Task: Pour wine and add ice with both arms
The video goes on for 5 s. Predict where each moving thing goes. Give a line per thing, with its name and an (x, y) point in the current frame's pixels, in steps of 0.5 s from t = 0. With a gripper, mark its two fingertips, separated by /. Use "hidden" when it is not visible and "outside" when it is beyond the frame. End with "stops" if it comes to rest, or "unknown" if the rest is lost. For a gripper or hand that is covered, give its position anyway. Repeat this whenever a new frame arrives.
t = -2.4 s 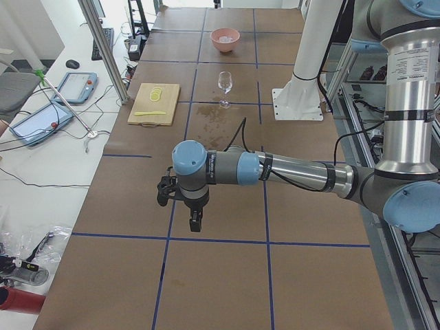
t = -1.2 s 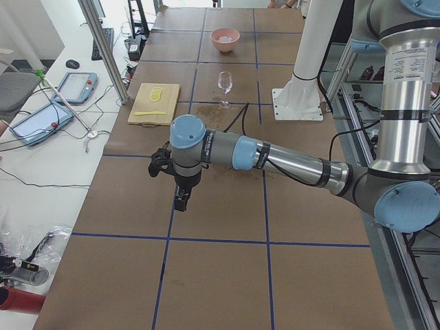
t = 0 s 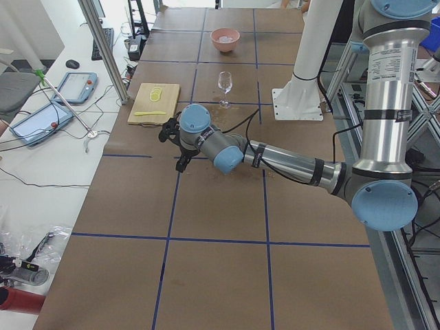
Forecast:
robot's left gripper: (183, 168)/(194, 150) (189, 151)/(198, 133) (206, 149)/(212, 133) (215, 148)/(219, 132) (223, 152)/(225, 137) (226, 155)/(229, 139) (228, 159)/(231, 145) (230, 160)/(233, 146) (230, 166)/(233, 151) (229, 167)/(232, 154) (229, 166)/(231, 156)

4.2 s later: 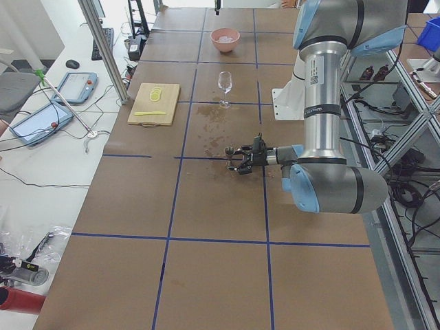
steel jigger: (230, 158) (230, 158) (230, 158) (230, 158) (230, 158) (229, 158) (228, 155) (227, 151) (226, 138) (225, 123) (224, 108)
robot's left gripper: (230, 168)/(232, 154) (229, 167)/(232, 155) (229, 166)/(231, 156) (228, 166)/(230, 155) (228, 165)/(230, 155) (227, 163)/(229, 154) (226, 158)/(226, 155) (225, 155)/(225, 152) (222, 139)/(223, 136) (220, 123)/(221, 120) (220, 108)/(222, 106)

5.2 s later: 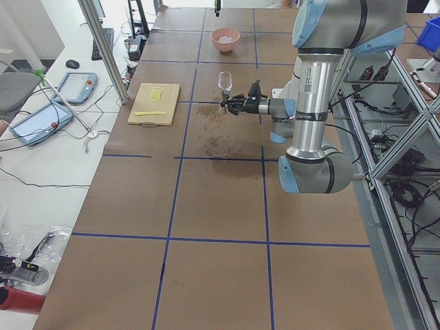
steel jigger: (224, 102) (223, 96) (221, 89) (221, 85) (221, 80) (221, 79) (221, 79) (220, 78) (220, 77) (218, 77) (216, 78)
robot's left gripper: (221, 105)/(222, 102) (219, 99)/(220, 97) (217, 91)/(218, 90) (217, 85)/(218, 85) (218, 81)/(219, 82) (218, 80)/(219, 81) (218, 81)/(219, 83) (218, 79)/(219, 82) (216, 77)/(217, 80) (216, 75)/(217, 78) (214, 72)/(215, 76)

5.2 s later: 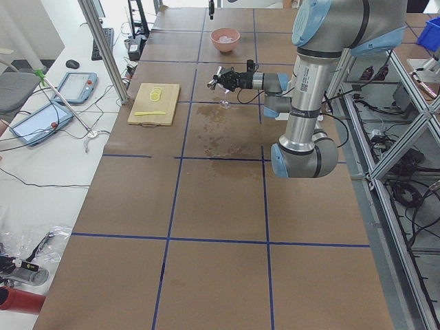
steel jigger: (215, 78) (214, 106) (213, 133) (214, 139) (216, 137) (217, 138) (218, 142) (218, 149) (221, 159) (225, 166) (228, 167)
robot's left gripper: (213, 79)/(214, 82) (211, 109)/(212, 112) (209, 134)/(210, 136) (211, 140)/(212, 141) (212, 137)/(213, 136) (213, 137)/(215, 135) (214, 140)/(216, 138) (214, 153)/(216, 150) (215, 164)/(217, 161) (223, 169)/(224, 166) (225, 169)/(226, 166)

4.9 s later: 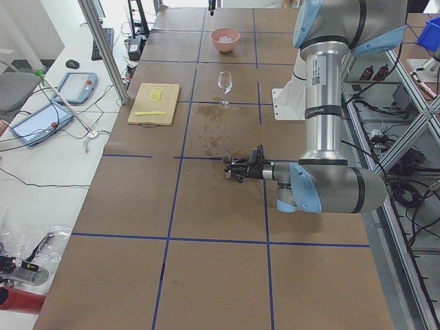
robot's left gripper: (225, 170)/(226, 166) (226, 169)/(227, 166) (227, 170)/(229, 165) (227, 174)/(233, 161) (227, 174)/(233, 159) (227, 174)/(232, 158) (227, 171)/(233, 155) (226, 166)/(233, 150) (222, 158)/(229, 142) (195, 157)/(205, 143) (157, 168)/(171, 155)

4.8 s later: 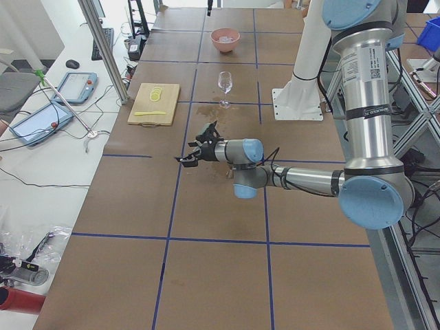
clear ice cube: (225, 39) (225, 39) (225, 39) (225, 39) (225, 39) (224, 39) (220, 35) (218, 38) (221, 51) (224, 65) (225, 76)
robot's left gripper: (177, 159)/(188, 146) (154, 184)/(167, 169) (170, 199)/(180, 180) (179, 201)/(188, 181) (182, 200)/(191, 180) (188, 202)/(196, 182) (191, 199)/(200, 178) (193, 194)/(201, 173) (196, 194)/(204, 173) (198, 195)/(206, 174) (199, 195)/(207, 174)
robot's right gripper: (209, 15)/(209, 10) (210, 22)/(211, 17) (220, 31)/(221, 26) (226, 37)/(228, 31) (226, 39)/(228, 34) (225, 39)/(226, 38) (222, 32)/(223, 31) (219, 40)/(219, 39) (224, 63)/(225, 62) (227, 71)/(228, 70) (226, 72)/(228, 70)

